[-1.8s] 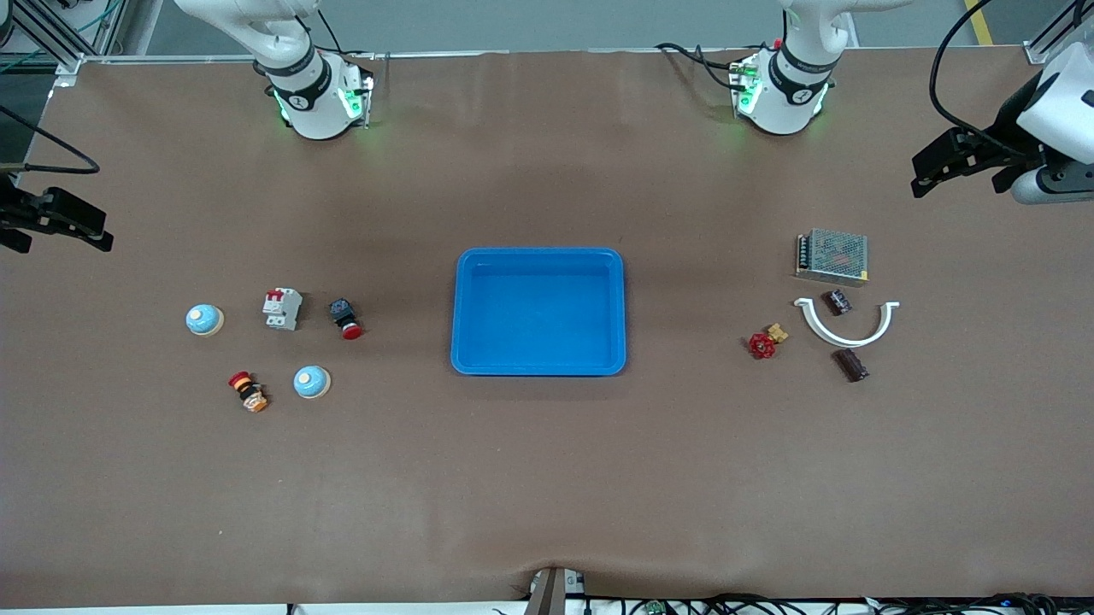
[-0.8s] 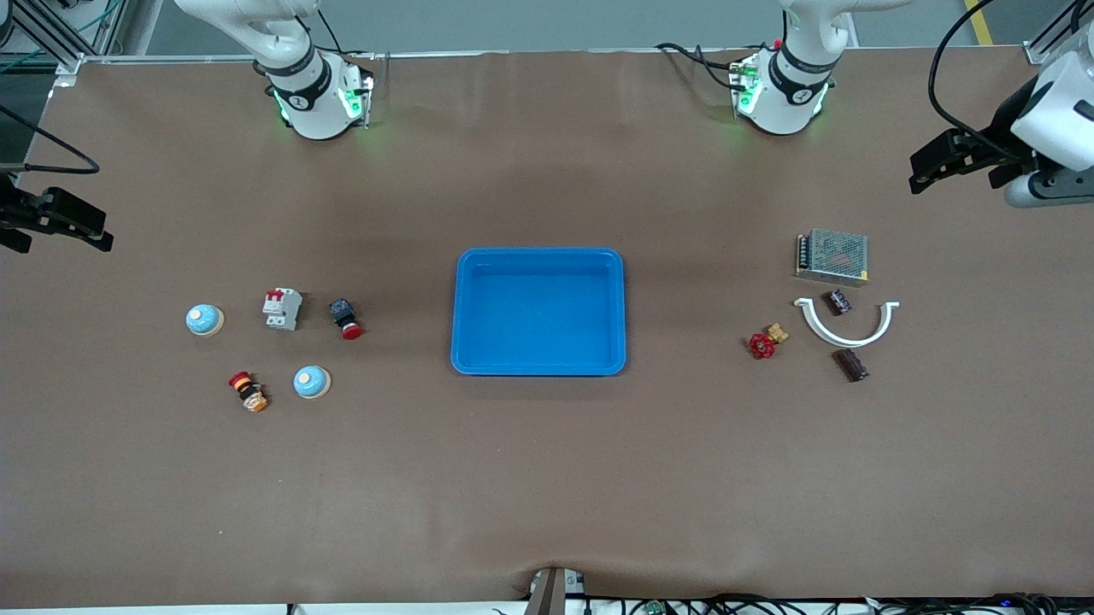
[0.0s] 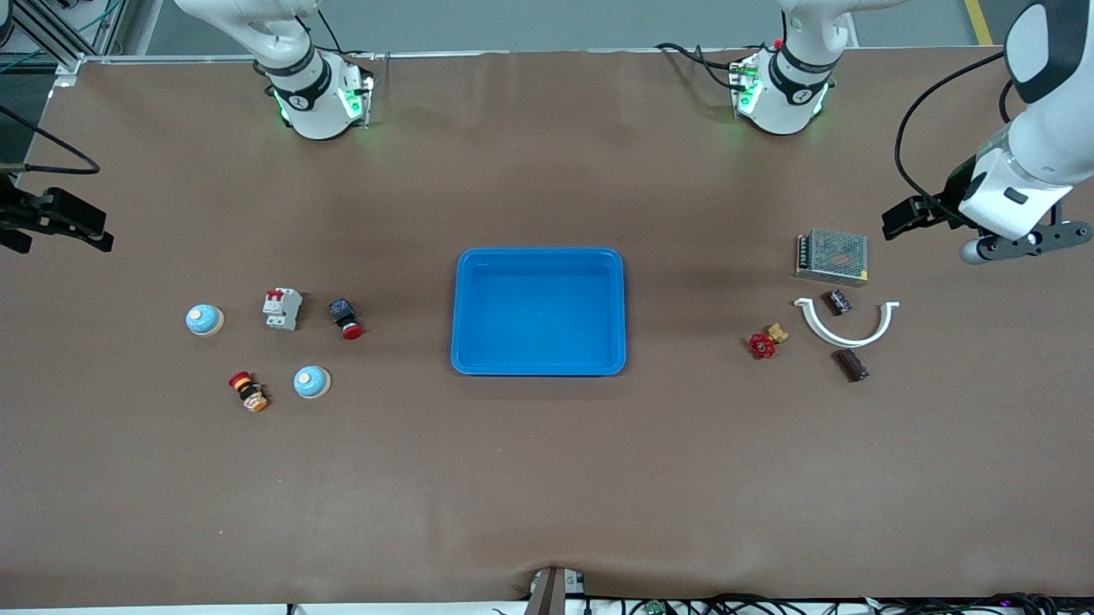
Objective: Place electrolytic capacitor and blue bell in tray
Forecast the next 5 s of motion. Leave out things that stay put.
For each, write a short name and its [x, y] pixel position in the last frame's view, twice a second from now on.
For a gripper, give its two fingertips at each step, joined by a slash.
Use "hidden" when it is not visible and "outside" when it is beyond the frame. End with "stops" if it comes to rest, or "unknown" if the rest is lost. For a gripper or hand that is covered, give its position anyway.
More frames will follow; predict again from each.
robot's left gripper: [887, 235]/[946, 224] [878, 264]/[928, 250] [868, 279]/[904, 266] [852, 300]/[882, 285] [838, 306]/[862, 294] [830, 306]/[852, 296] [831, 304]/[843, 298] [833, 306]/[845, 300] [838, 301]/[851, 294] [777, 294]/[790, 284] [710, 286]/[721, 275]
robot's right gripper: [33, 247]/[109, 245] [35, 247]/[111, 245] [64, 265]/[137, 260] [153, 336]/[215, 328] [223, 368]/[278, 358] [241, 379]/[292, 365] [250, 385]/[299, 368] [263, 383]/[309, 364] [270, 389]/[315, 370] [281, 392]/[325, 373] [284, 395]/[327, 374]

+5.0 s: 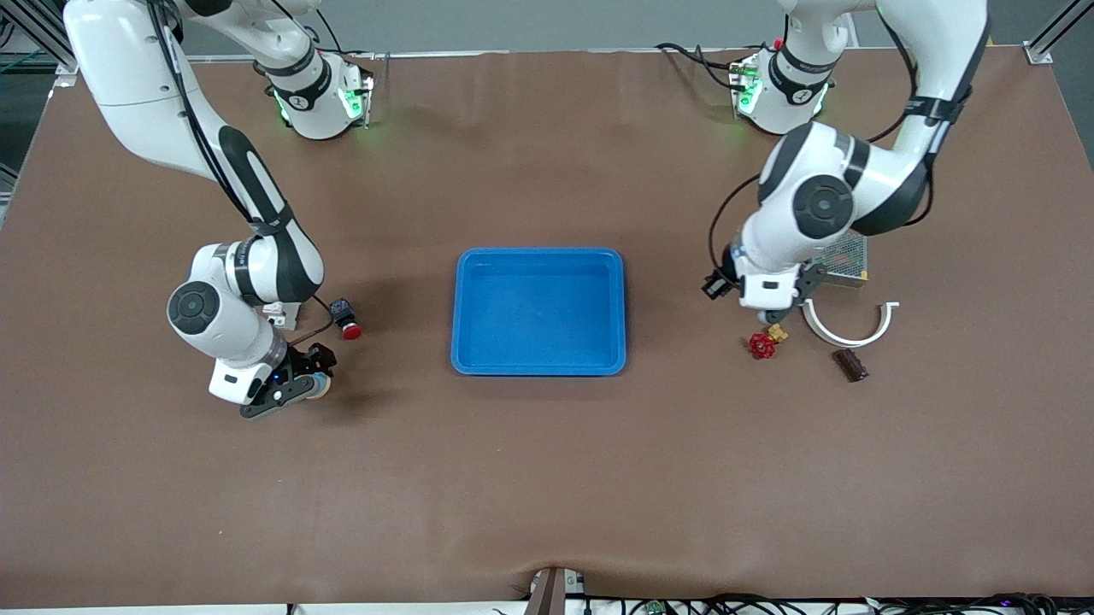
blue bell: [311, 381] [311, 381] [311, 381] [310, 382] [309, 384] [323, 379] [394, 345] [455, 314] hidden hidden hidden
robot's left gripper: [710, 286]/[722, 275] [640, 286]/[650, 272] [596, 293]/[603, 279] [584, 294]/[589, 280] [585, 301]/[593, 277] [591, 330]/[602, 287] [648, 347]/[666, 301] [729, 360]/[758, 318] [790, 363]/[830, 331] [837, 368]/[881, 343] [843, 372]/[884, 352]
robot's right gripper: [284, 395]/[327, 374] [284, 395]/[326, 374] [287, 395]/[328, 374] [295, 393]/[324, 379] [294, 393]/[323, 378] [301, 386]/[332, 373] [376, 343]/[409, 337] [448, 299]/[481, 299] [471, 288]/[502, 289] [486, 274]/[516, 275] [493, 267]/[522, 269]

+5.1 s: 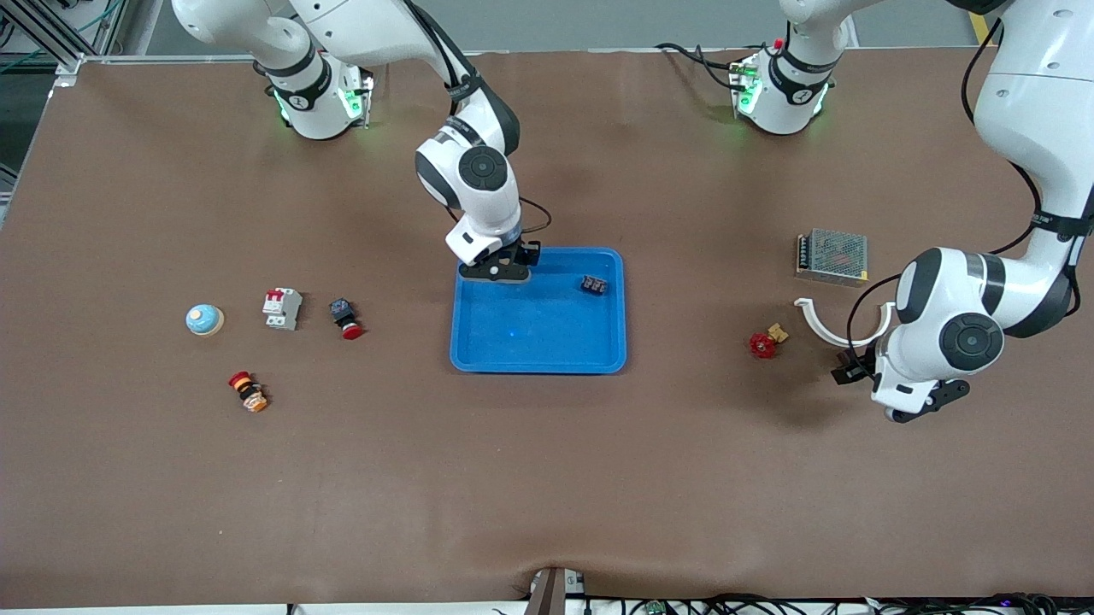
robot's left gripper: [843, 372]/[882, 352] [838, 372]/[870, 355] [846, 368]/[861, 359] [846, 370]/[859, 363] [849, 374]/[862, 367] [831, 370]/[844, 361] [798, 366]/[809, 356] [751, 360]/[761, 349] [685, 351]/[693, 338] [632, 340]/[639, 327] [597, 341]/[601, 327]
robot's right gripper: [493, 268]/[522, 269] [484, 278]/[513, 280] [480, 286]/[510, 289] [478, 287]/[509, 290] [473, 286]/[516, 289] [417, 289]/[466, 286] [342, 316]/[392, 302] [257, 339]/[303, 312] [197, 345]/[238, 312] [167, 338]/[205, 303] [156, 335]/[192, 301]

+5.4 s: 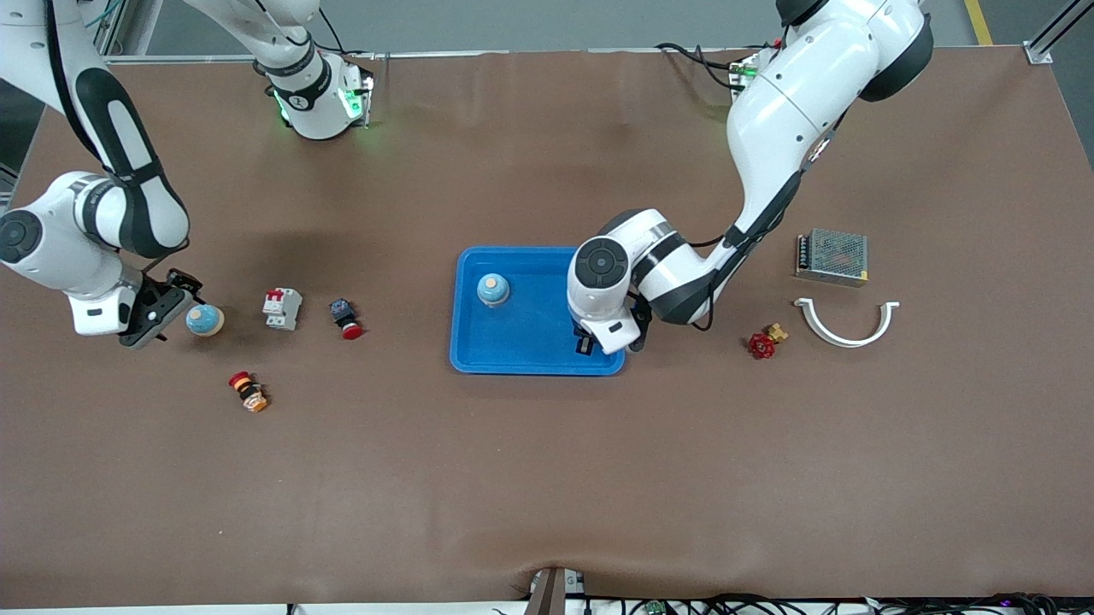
blue bell: [205, 319] [205, 319] [205, 319] [207, 321] [210, 324] [213, 328] [220, 328] [302, 322] [380, 321] [445, 318] [482, 316]
robot's left gripper: [587, 338]/[590, 325] [585, 341]/[590, 323] [595, 367]/[603, 323] [622, 385]/[635, 337] [680, 382]/[705, 334] [748, 363]/[788, 320] [820, 332]/[872, 294] [903, 305]/[965, 279] [957, 271]/[1031, 257] [944, 240]/[1023, 229] [948, 217]/[1028, 211]
robot's right gripper: [163, 336]/[198, 303] [174, 338]/[208, 305] [181, 339]/[215, 308] [184, 338]/[214, 310] [189, 336]/[211, 315] [200, 339]/[223, 317] [200, 338]/[231, 317] [273, 321]/[311, 308] [359, 320]/[397, 315] [429, 317]/[465, 316] [464, 315]/[497, 313]

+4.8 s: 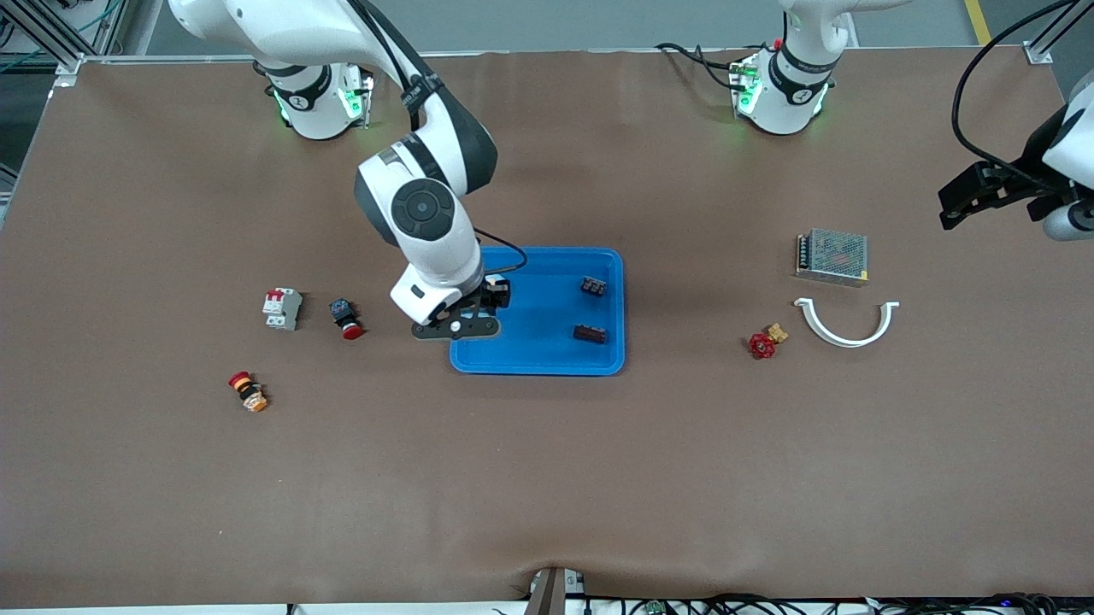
robot's left gripper: [947, 223]/[1027, 215] [940, 214]/[1019, 208] [939, 210]/[1018, 203] [934, 204]/[1012, 199] [924, 202]/[1001, 199] stops
robot's right gripper: [458, 312]/[492, 310] [470, 314]/[502, 312] [481, 316]/[513, 315] [476, 329]/[507, 329] [473, 335]/[503, 334] [472, 337]/[505, 337] [463, 336]/[508, 336] [446, 303]/[495, 303] [409, 243]/[466, 243] [312, 212]/[374, 208] [174, 212]/[238, 209]

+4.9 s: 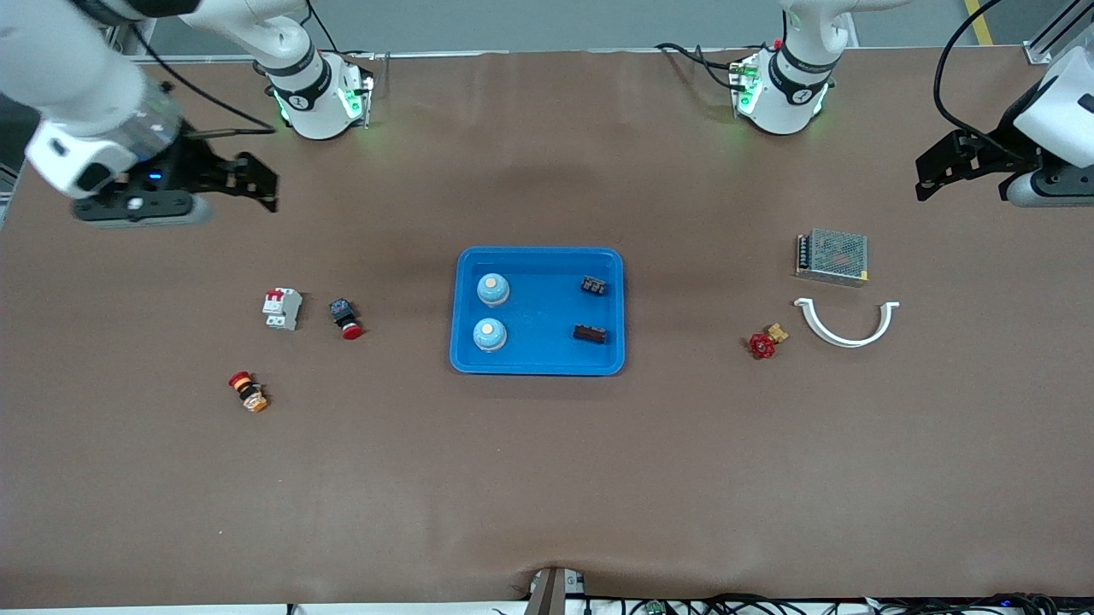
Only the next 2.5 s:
robot's right gripper: [211, 211]/[275, 206] [117, 216]/[182, 214] [68, 217]/[139, 217] [37, 221]/[109, 217] [46, 221]/[116, 221] [47, 221]/[117, 221]

